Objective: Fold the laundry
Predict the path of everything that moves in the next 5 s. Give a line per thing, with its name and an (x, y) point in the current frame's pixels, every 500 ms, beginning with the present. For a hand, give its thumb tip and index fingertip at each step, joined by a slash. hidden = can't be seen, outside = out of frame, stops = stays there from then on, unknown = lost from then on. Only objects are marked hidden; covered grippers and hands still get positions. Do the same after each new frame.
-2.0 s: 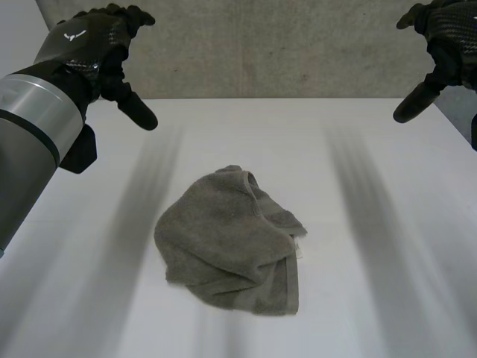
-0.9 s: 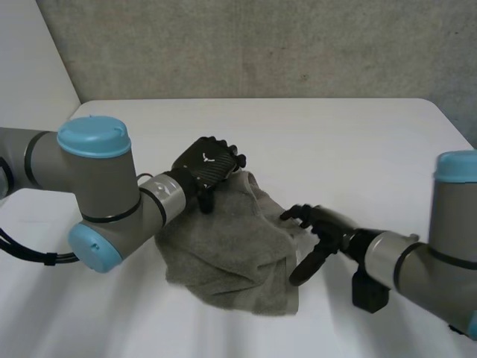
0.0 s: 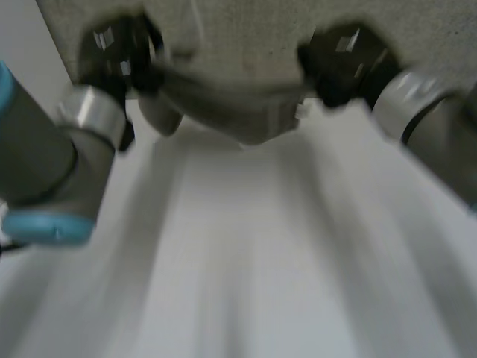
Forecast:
gray towel: (226, 104) (222, 203) (249, 218) (256, 222) (256, 221) (253, 219) (242, 213) (231, 203) (256, 217) (260, 221) (261, 222)
left robot hand: (153, 84)/(159, 63) (174, 274)/(184, 227) (235, 203)/(257, 155) (256, 196)/(281, 170) (255, 195)/(269, 187) (225, 192)/(238, 182) (148, 145)/(155, 131) (56, 190)/(73, 163) (143, 284)/(170, 209) (150, 284)/(179, 227) (154, 275)/(178, 233)
right robot hand: (317, 88)/(306, 75) (323, 243)/(311, 230) (325, 286)/(312, 273) (325, 296)/(313, 284) (326, 295)/(314, 283) (327, 290)/(315, 278) (333, 267)/(323, 254) (368, 175)/(352, 158) (358, 198)/(342, 182) (371, 209)/(358, 194) (372, 215)/(359, 200)

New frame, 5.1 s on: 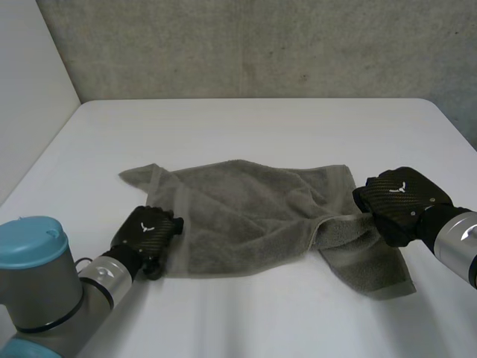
gray towel: (261, 222) (261, 220) (261, 218) (260, 216) (249, 222) (243, 224) (241, 223) (240, 222) (238, 222) (237, 194) (241, 204)
left robot hand: (155, 273)/(177, 233) (122, 260)/(141, 229) (90, 246)/(104, 225) (57, 237)/(69, 223) (64, 213)/(75, 202) (103, 236)/(121, 194) (115, 257)/(135, 204) (106, 247)/(120, 212) (97, 236)/(105, 219) (102, 175)/(107, 158) (109, 183)/(110, 127)
right robot hand: (372, 216)/(359, 201) (377, 222)/(363, 207) (383, 227)/(367, 213) (387, 226)/(369, 211) (361, 191)/(345, 178) (338, 187)/(324, 175) (336, 195)/(322, 184) (339, 198)/(325, 185) (342, 200)/(329, 187) (330, 145)/(317, 132) (339, 136)/(317, 104)

